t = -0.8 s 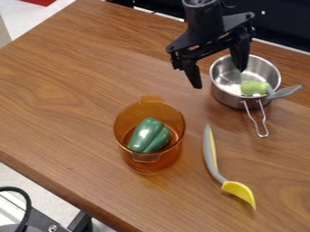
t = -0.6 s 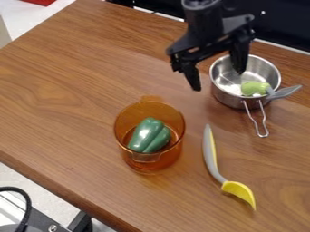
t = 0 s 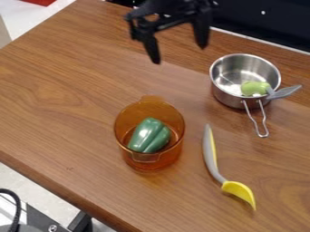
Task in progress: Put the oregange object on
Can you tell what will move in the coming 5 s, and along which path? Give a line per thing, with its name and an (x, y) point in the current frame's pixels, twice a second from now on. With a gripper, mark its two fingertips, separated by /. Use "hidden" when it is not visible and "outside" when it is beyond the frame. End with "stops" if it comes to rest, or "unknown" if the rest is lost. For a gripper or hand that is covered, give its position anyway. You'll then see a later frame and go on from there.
transparent orange pot: (149, 135) (149, 135) (149, 135) (149, 135) (149, 135) (150, 134) (152, 133) (154, 127) (156, 96) (159, 65) (161, 50)
green bell pepper: (149, 137) (149, 137) (149, 137) (149, 137) (149, 137) (149, 137) (152, 136) (154, 130) (154, 100) (154, 70) (157, 55)
black gripper: (157, 63)/(203, 48) (105, 64)/(154, 54) (92, 88)/(138, 83) (89, 105)/(134, 103) (92, 119)/(136, 119) (96, 130)/(138, 131) (104, 132)/(136, 133) (111, 129)/(134, 129) (118, 106)/(134, 104) (126, 83)/(133, 80) (135, 70)/(141, 66)

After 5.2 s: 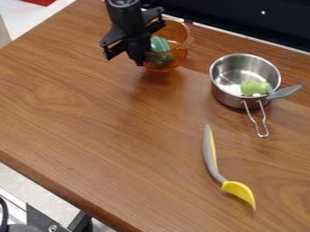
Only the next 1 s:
transparent orange pot: (162, 45) (154, 47) (152, 54)
green bell pepper: (158, 51) (149, 54) (148, 59)
black gripper: (139, 66)/(144, 62) (132, 67)/(137, 63) (129, 70)/(138, 65)

